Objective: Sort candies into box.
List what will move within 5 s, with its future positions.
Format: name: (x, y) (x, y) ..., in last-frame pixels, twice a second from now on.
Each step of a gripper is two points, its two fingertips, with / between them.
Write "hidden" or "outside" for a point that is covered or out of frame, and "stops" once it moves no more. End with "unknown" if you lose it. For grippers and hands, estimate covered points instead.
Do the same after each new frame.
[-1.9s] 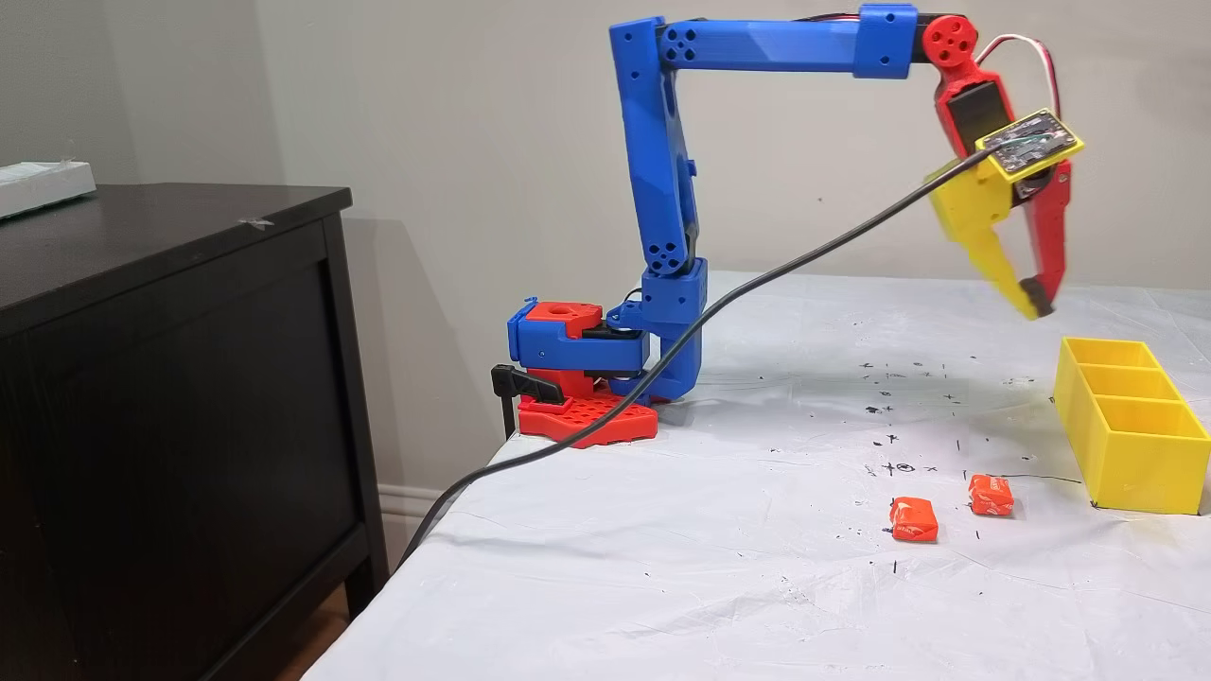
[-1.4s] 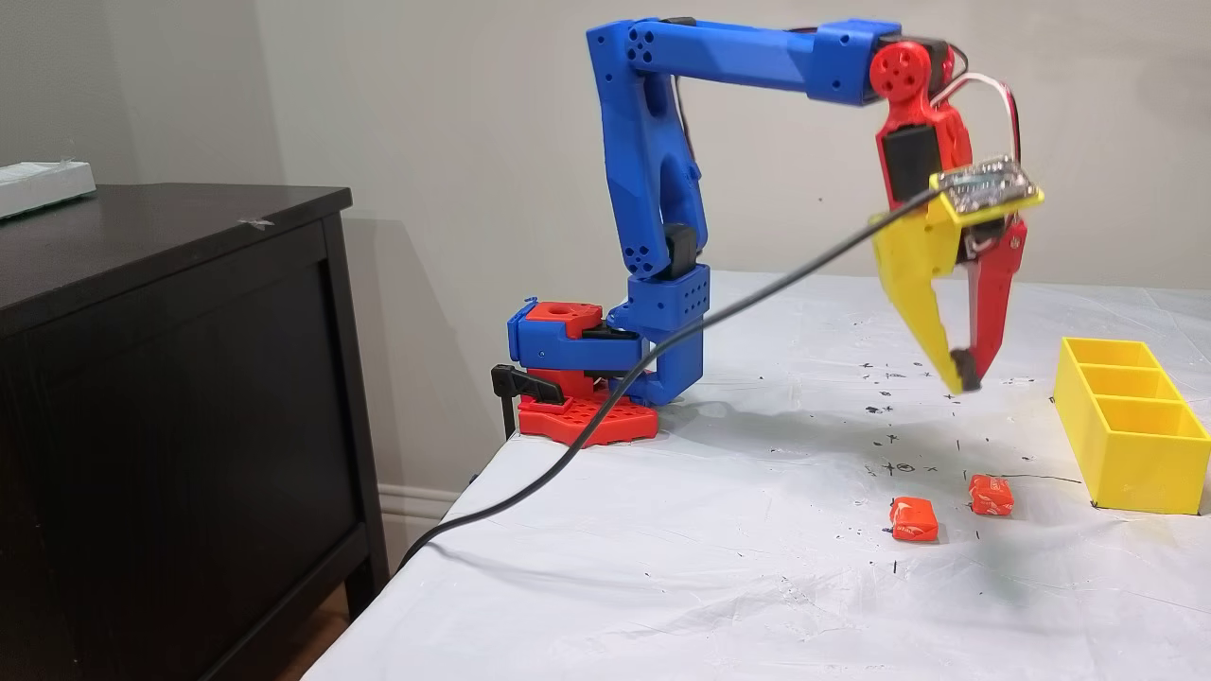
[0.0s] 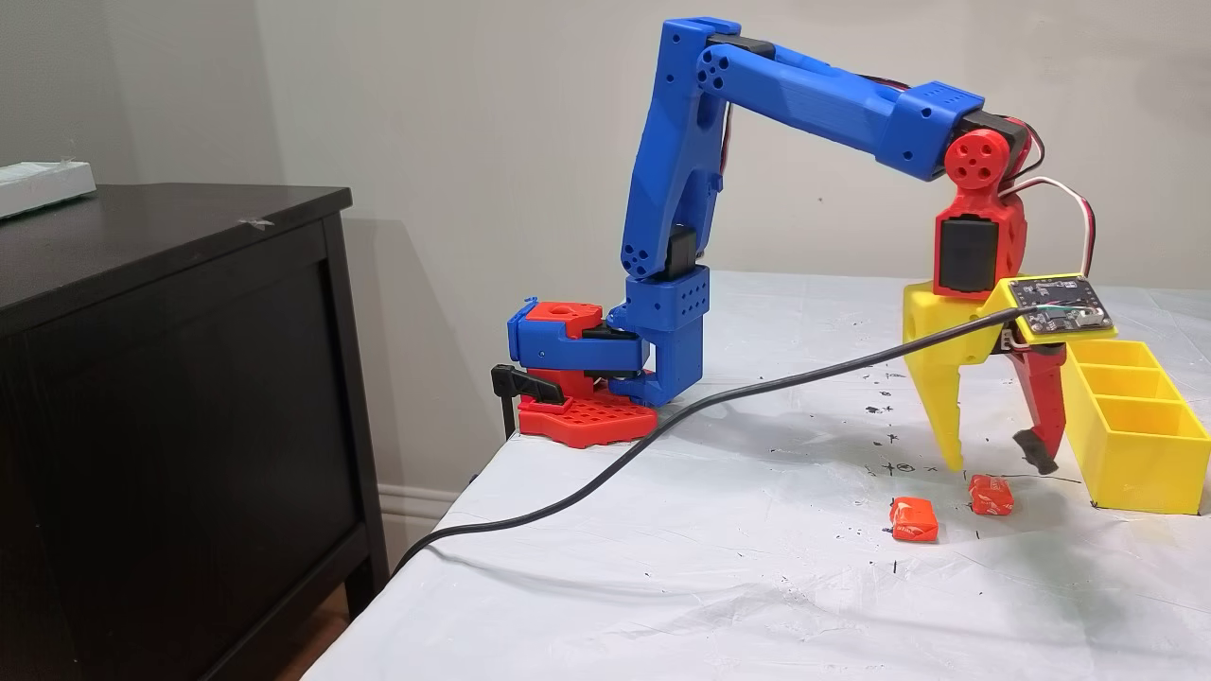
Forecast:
orange wrapped candy: (991, 496) (993, 496) (993, 493) (993, 486) (993, 479) (1010, 455) (1053, 404) (1096, 353) (1123, 339) (1124, 347) (1118, 350)
yellow and red gripper: (957, 471)/(1044, 469) (961, 482)/(1047, 482) (964, 488)/(1043, 489) (966, 487)/(1031, 486) (968, 487)/(1019, 482) (987, 466)/(1030, 460) (1032, 417)/(1073, 408) (1077, 368)/(1116, 356) (1105, 351)/(1145, 339) (1104, 359)/(1147, 349) (1098, 363)/(1142, 354)

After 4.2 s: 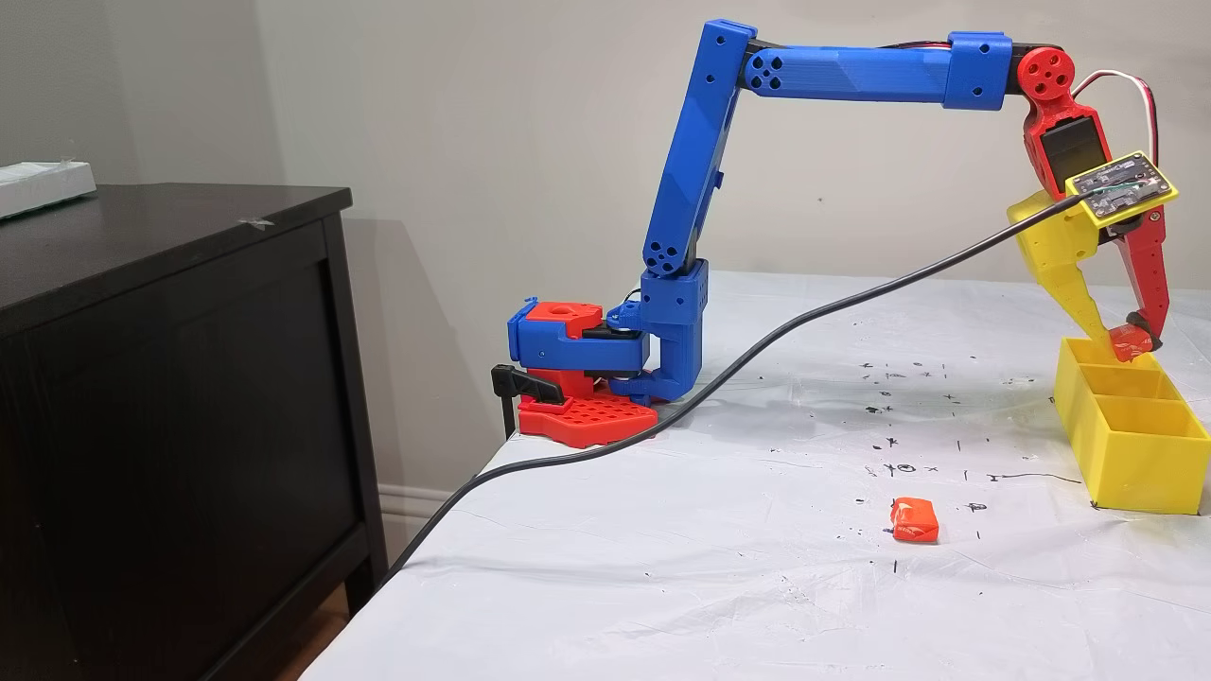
yellow and red gripper: (1111, 354)/(1152, 342) (1099, 363)/(1143, 354) (1097, 363)/(1141, 354) (1097, 363)/(1161, 349) (1097, 363)/(1184, 342) (1084, 354)/(1113, 345) (1020, 392)/(1034, 387) (944, 441)/(960, 438) (894, 482)/(936, 480) (881, 509)/(987, 506) (879, 520)/(963, 518)

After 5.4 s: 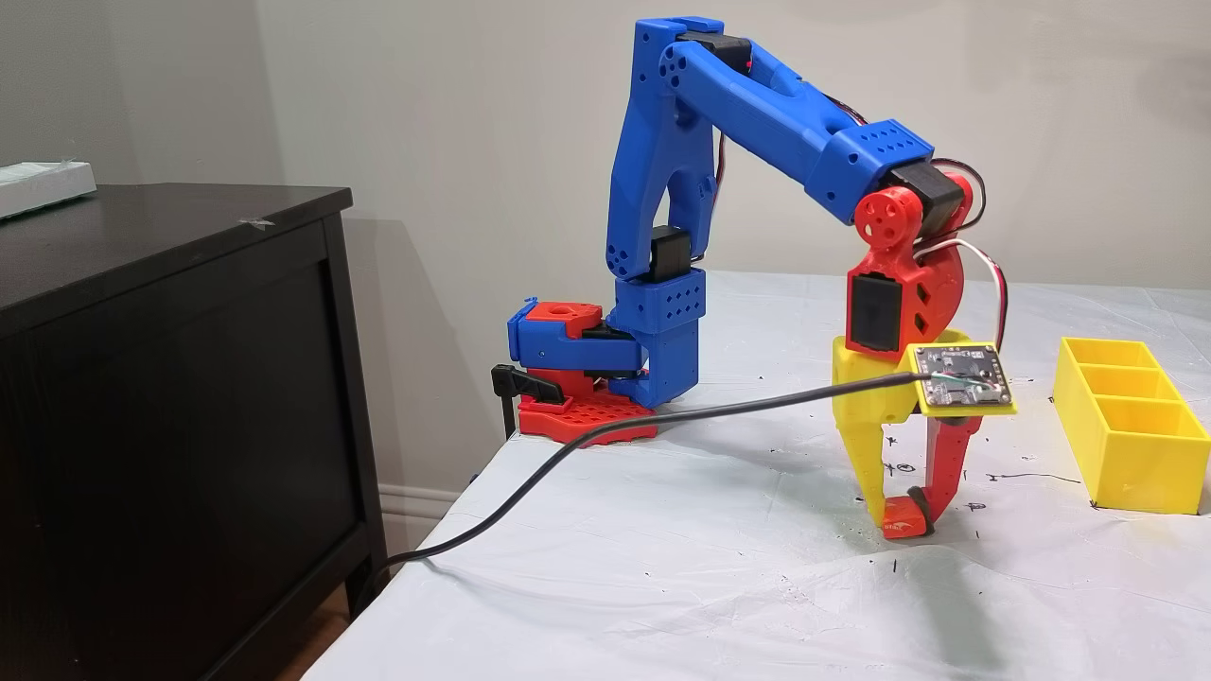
orange wrapped candy: (904, 516) (951, 483) (1049, 378) (1119, 351) (1129, 376) (1135, 397) hidden hidden hidden hidden hidden
yellow and red gripper: (880, 526)/(929, 526) (928, 494)/(975, 490) (1030, 392)/(1075, 381) (1099, 363)/(1144, 351) (1108, 387)/(1155, 377) (1110, 401)/(1168, 390) (1111, 403)/(1155, 394) (1072, 356)/(1096, 348) (983, 333)/(993, 325) (902, 371)/(910, 364) (886, 382)/(896, 375)

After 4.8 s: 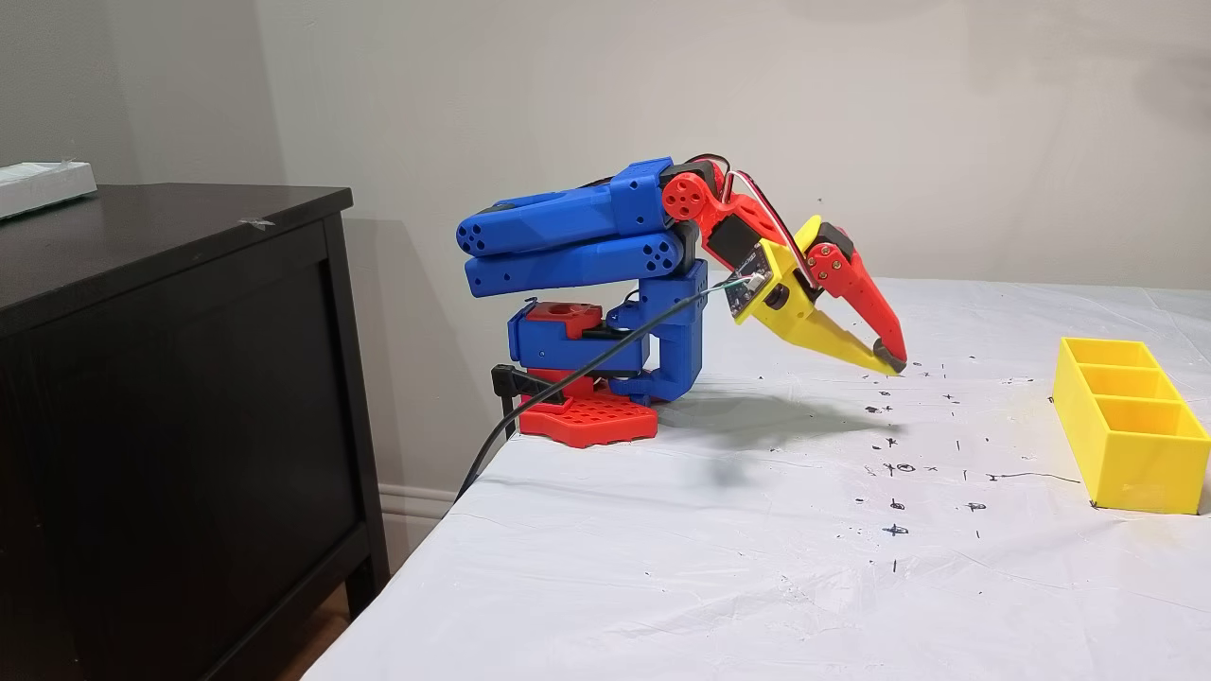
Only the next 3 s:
yellow and red gripper: (893, 375)/(903, 367) (876, 393)/(885, 386) stops

